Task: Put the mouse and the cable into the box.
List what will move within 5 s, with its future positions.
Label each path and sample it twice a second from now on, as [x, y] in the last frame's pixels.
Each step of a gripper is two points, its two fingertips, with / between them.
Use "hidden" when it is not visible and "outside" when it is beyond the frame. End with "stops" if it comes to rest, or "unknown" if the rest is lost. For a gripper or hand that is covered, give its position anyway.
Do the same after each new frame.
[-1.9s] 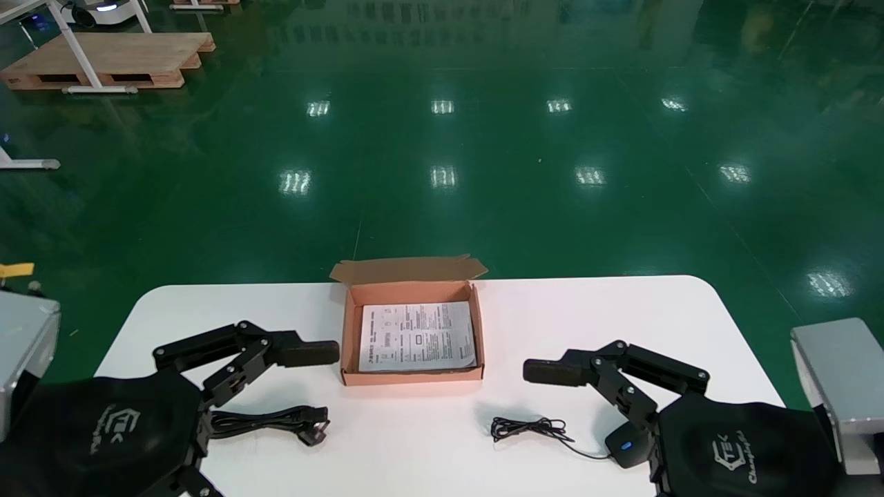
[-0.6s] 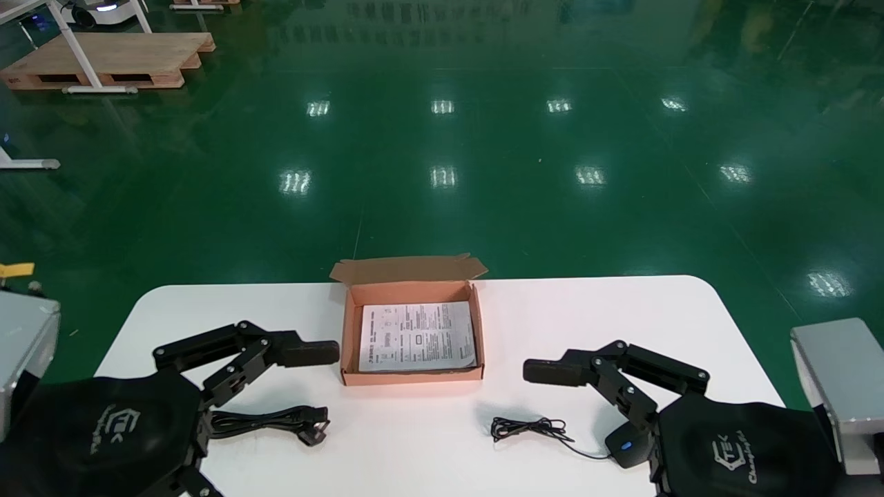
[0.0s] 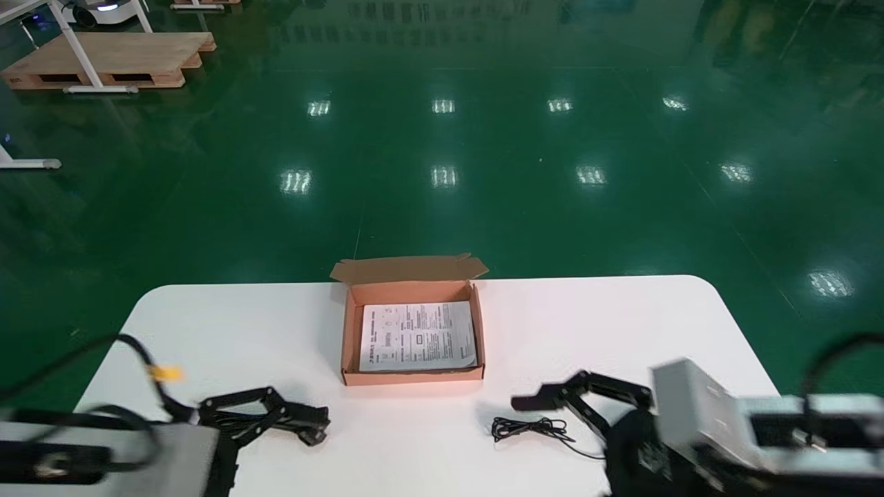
black bundled power cable: [268, 424] [268, 424] [268, 424] [268, 424] [268, 424] [268, 424] [268, 424] [268, 424] [268, 424] [268, 422] [251, 380]
robot's left gripper: outside/[299, 433] [292, 480]/[300, 410] [270, 449]/[280, 390] [253, 452]/[263, 397] [257, 450]/[266, 395] [257, 450]/[267, 395] [257, 450]/[266, 395] [258, 449]/[267, 397] [262, 441]/[268, 403] [266, 430]/[269, 414] [257, 405]/[258, 398]
robot's right gripper: outside/[522, 424] [515, 491]/[519, 412] [511, 492]/[515, 412] [518, 493]/[523, 414] [522, 471]/[527, 401] [518, 442]/[524, 388] [526, 448]/[530, 396] [527, 447]/[531, 396] [525, 441]/[528, 402] [523, 429]/[524, 413] [544, 392]/[545, 387]

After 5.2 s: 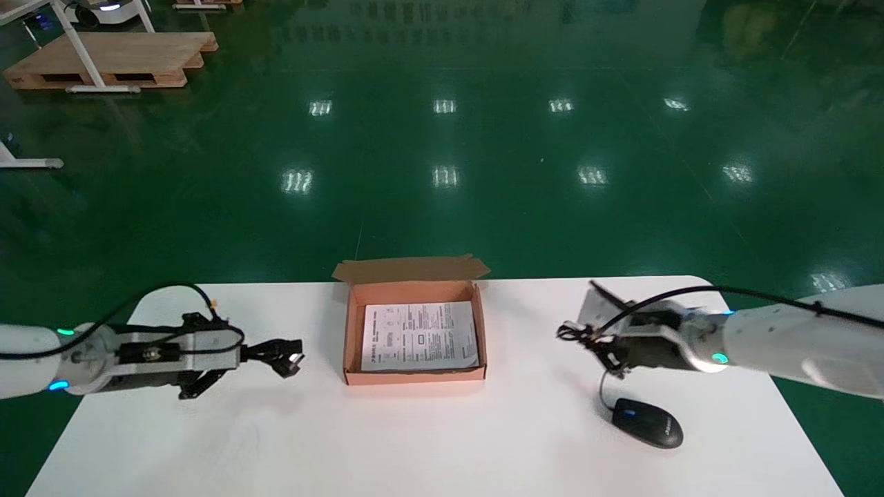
black bundled power cable: [240, 353] [314, 330] [387, 307] [416, 305] [413, 321] [411, 319] [410, 327] stops
black wired mouse: [646, 422] [652, 364] [658, 306] [661, 213] [649, 277] [659, 248] [535, 275] [412, 301] [395, 351] [401, 355] [406, 357]
robot's left gripper: [259, 377]/[260, 370] [373, 322]/[372, 315] [390, 310]/[389, 304] [413, 313]/[414, 307] [415, 325]/[416, 318] [373, 295]/[371, 279] [223, 255]/[201, 226] [210, 261]/[179, 223] stops
robot's right gripper: [583, 336]/[585, 332] [661, 188]/[664, 184] [665, 174]/[668, 170] [665, 174]/[668, 170] [665, 175]/[668, 170] [646, 175]/[648, 171] [550, 165]/[552, 161] [425, 213]/[425, 208] [364, 279]/[364, 274] [391, 300]/[391, 295] [391, 304]/[391, 295]

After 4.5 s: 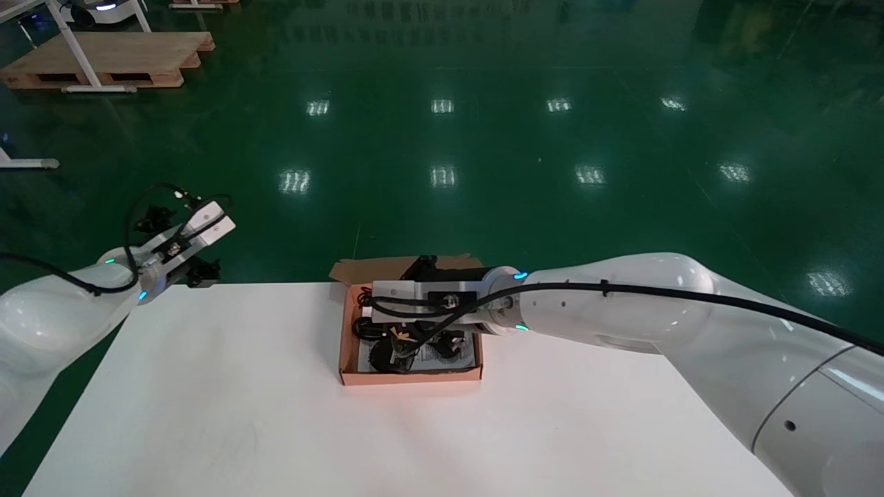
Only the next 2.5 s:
robot's left gripper: [209, 261]/[178, 223] [210, 262]/[178, 223] [246, 279]/[211, 245] [299, 284]/[263, 255] [333, 287]/[300, 251] [342, 364]/[323, 291]
robot's right gripper: [391, 300]/[391, 295] [391, 304]/[391, 295] [387, 341]/[392, 312] [392, 374]/[410, 322] [427, 397]/[451, 327] [496, 462]/[511, 360]

